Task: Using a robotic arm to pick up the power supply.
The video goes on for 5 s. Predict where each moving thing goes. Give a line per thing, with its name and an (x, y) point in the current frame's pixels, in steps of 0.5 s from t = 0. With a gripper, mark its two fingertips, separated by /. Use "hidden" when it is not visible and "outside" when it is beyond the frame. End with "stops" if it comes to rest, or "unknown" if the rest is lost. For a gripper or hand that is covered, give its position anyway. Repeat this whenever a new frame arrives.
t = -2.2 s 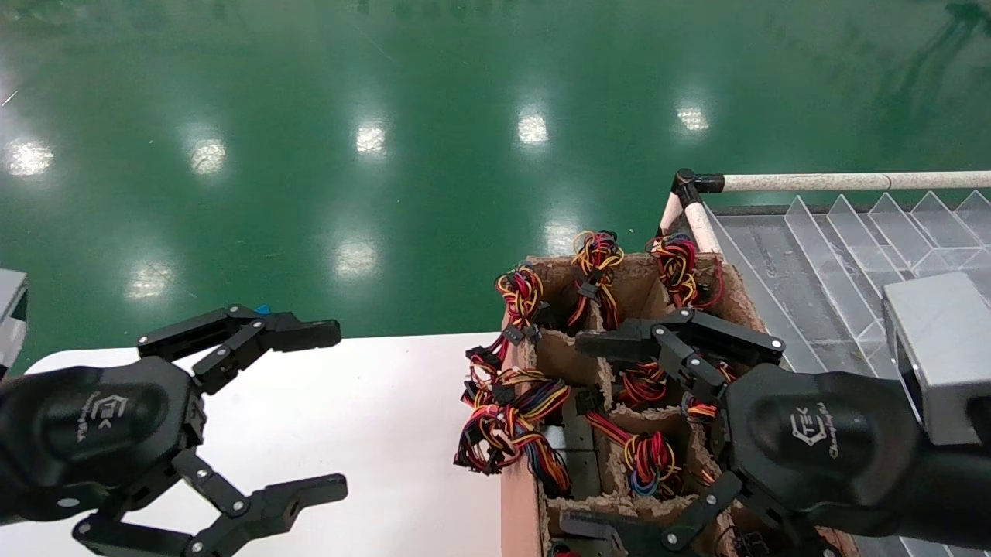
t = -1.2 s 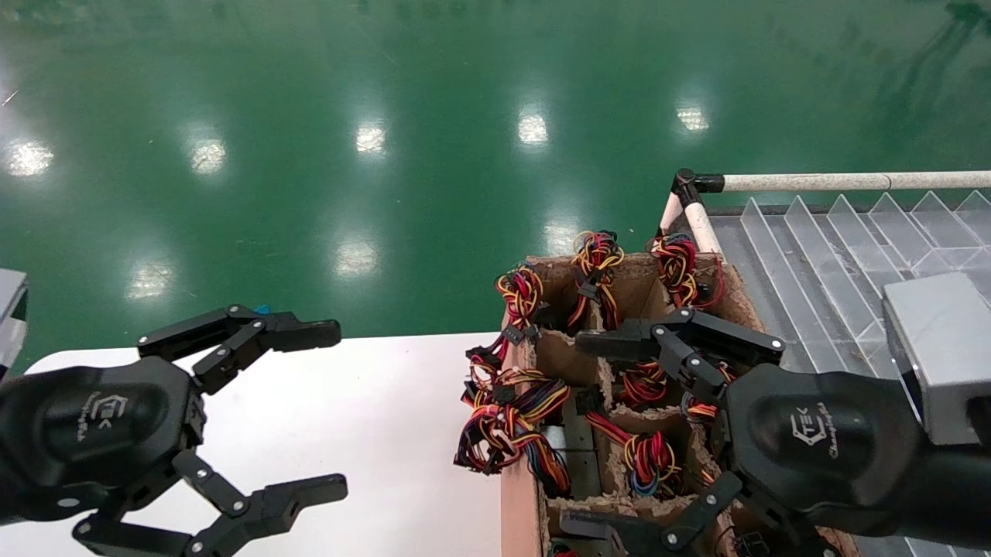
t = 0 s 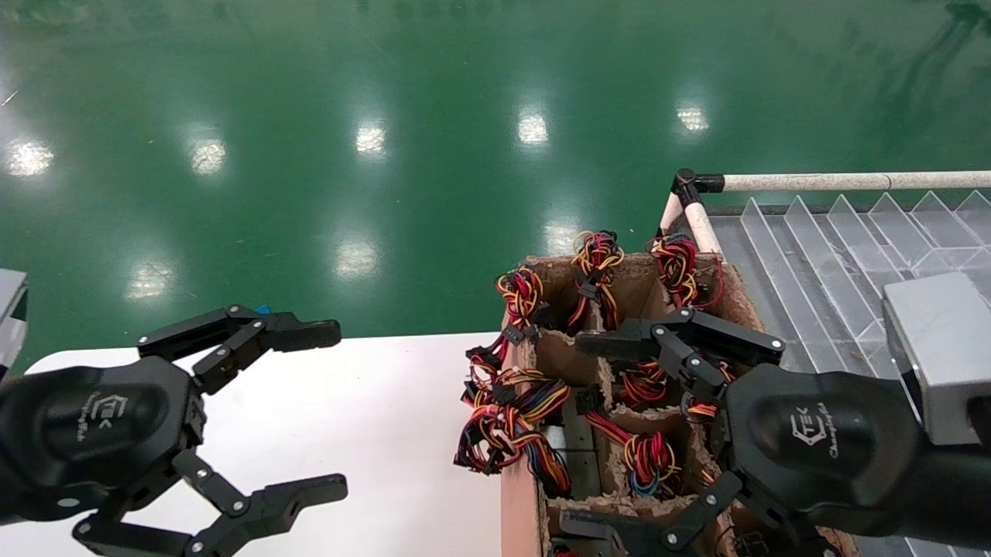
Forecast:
grey power supply with coloured cables: (585, 552) (585, 552) (585, 552) (585, 552) (585, 552) (585, 552) (585, 552) (582, 552) (565, 553) (548, 554) (548, 492)
robot's left gripper: (341, 483)/(336, 330) (341, 483)/(336, 330) (341, 482)/(336, 330) (349, 470)/(344, 337) (364, 437)/(359, 358) (369, 406)/(368, 382) (370, 398)/(369, 390) stops
robot's right gripper: (594, 519)/(598, 376) (594, 519)/(598, 376) (594, 519)/(598, 376) (589, 524)/(593, 388) outside/(539, 497) outside/(511, 545) outside outside outside outside (515, 507)/(513, 492)

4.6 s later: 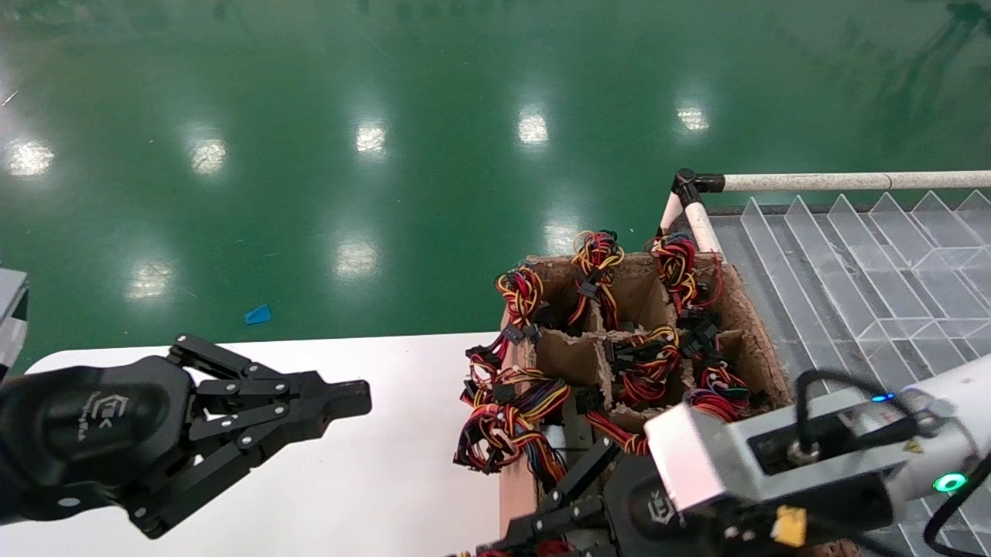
grey power supply with coloured cables: (545, 554) (549, 477) (574, 379) (676, 227) (740, 188) (805, 149) (837, 130) (779, 162) (775, 163) (760, 170) (751, 168)
robot's right gripper: outside (528, 474)/(526, 459) (638, 249)/(637, 235) outside outside outside outside (867, 12)/(872, 11) (845, 25)/(850, 24) (808, 43)/(813, 41) (784, 48)/(789, 47)

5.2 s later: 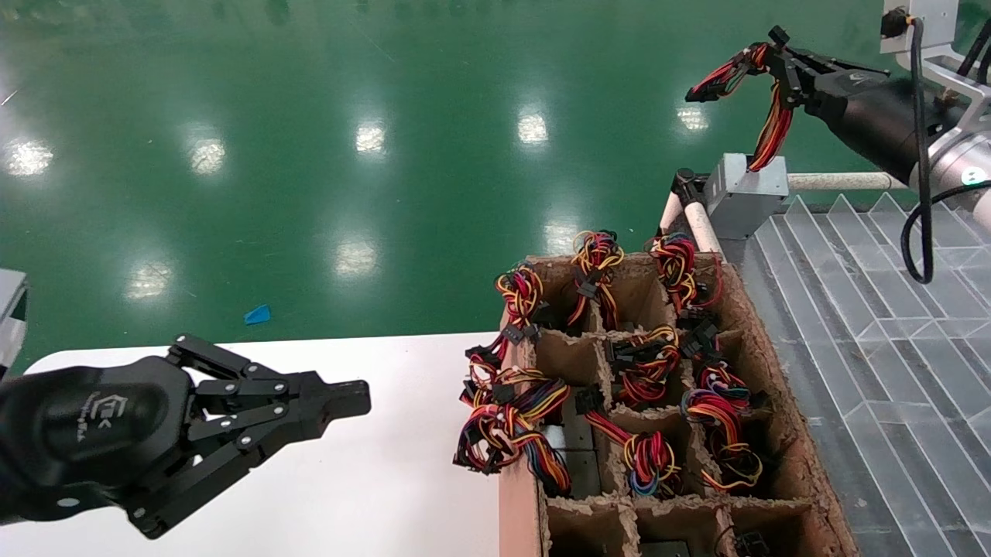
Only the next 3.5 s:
robot's left gripper: (370, 397)/(369, 390) (370, 397)/(369, 390) (370, 397)/(369, 390) (370, 397)/(369, 390) (370, 397)/(369, 390) (370, 397)/(369, 390) (370, 399)/(369, 388) (368, 419)/(365, 371)
robot's right gripper: (790, 44)/(795, 43) (803, 47)/(808, 45) (781, 55)/(786, 54) (780, 58)/(787, 55) (775, 37)/(801, 25) (684, 80)/(728, 57) (618, 137)/(663, 101) (588, 241)/(621, 175)

